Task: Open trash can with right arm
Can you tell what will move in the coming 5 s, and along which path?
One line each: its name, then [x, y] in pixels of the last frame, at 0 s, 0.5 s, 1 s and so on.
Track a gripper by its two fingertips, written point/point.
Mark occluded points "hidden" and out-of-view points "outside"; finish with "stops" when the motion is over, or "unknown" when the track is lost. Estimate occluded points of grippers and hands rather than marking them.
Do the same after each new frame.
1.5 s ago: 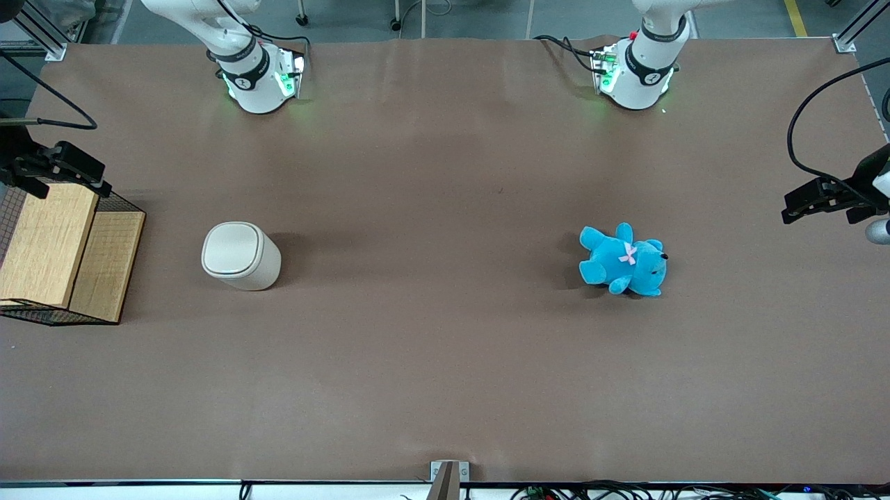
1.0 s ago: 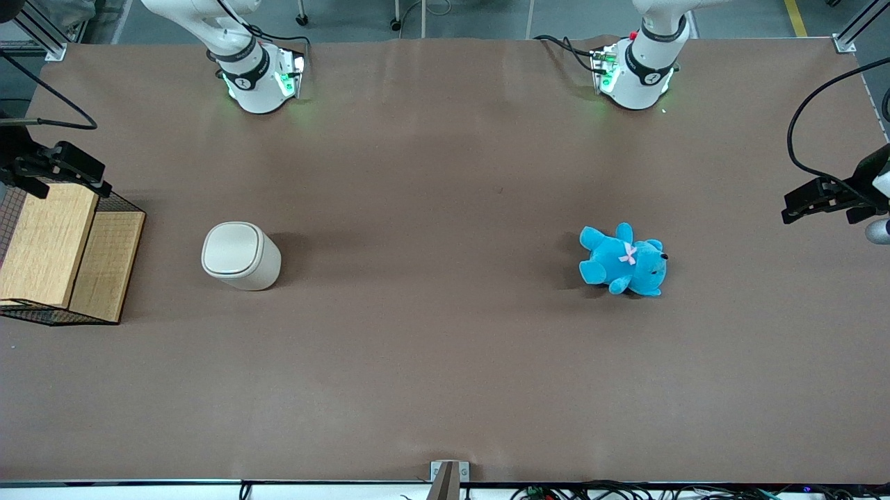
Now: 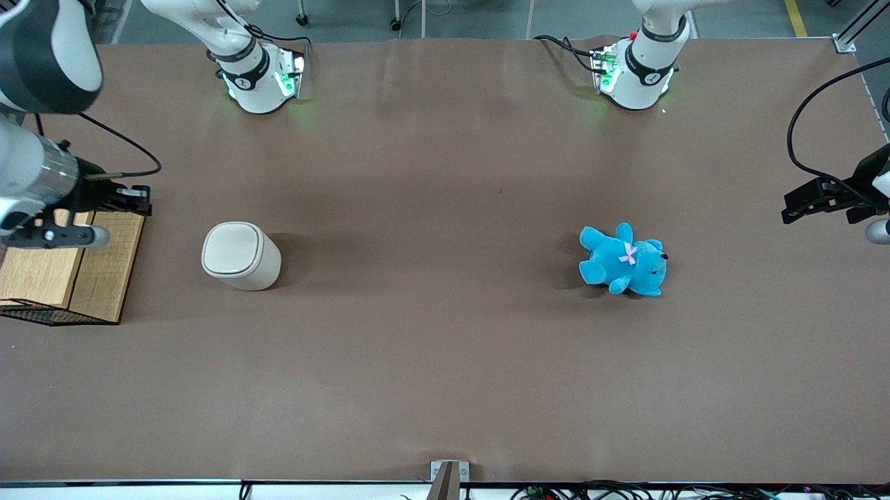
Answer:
gripper: [150, 211]/[151, 211] [197, 221]/[198, 221] [223, 239]/[224, 239] [237, 243]/[237, 243] [243, 245]/[244, 245] [244, 246]/[244, 246] [228, 242]/[229, 242] [163, 245]/[188, 242] [65, 234]/[121, 229] [43, 200]/[102, 196] [41, 202]/[99, 199]

